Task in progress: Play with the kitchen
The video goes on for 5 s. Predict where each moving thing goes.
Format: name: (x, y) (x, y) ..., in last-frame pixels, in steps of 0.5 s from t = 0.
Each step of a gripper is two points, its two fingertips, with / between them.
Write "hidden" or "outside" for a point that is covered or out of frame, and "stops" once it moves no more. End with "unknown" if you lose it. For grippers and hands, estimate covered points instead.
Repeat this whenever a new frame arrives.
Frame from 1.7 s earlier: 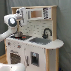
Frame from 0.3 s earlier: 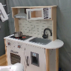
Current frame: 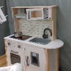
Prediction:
gripper: (4, 7)/(7, 14) (3, 9)/(6, 16) (1, 12)/(5, 18) outside/(3, 21) outside/(2, 24) outside/(0, 28) outside/(0, 31) outside/(1, 34) outside/(3, 39) (1, 39)/(6, 43) (4, 42)/(8, 45)

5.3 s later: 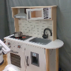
gripper: (6, 42)/(10, 46) (8, 43)/(12, 47) (10, 43)/(14, 48) (11, 43)/(15, 49) (13, 44)/(16, 49) (14, 44)/(17, 49) (17, 45)/(20, 51) (18, 44)/(21, 50) (18, 43)/(20, 49) (19, 46)/(19, 46) (19, 46)/(19, 46)

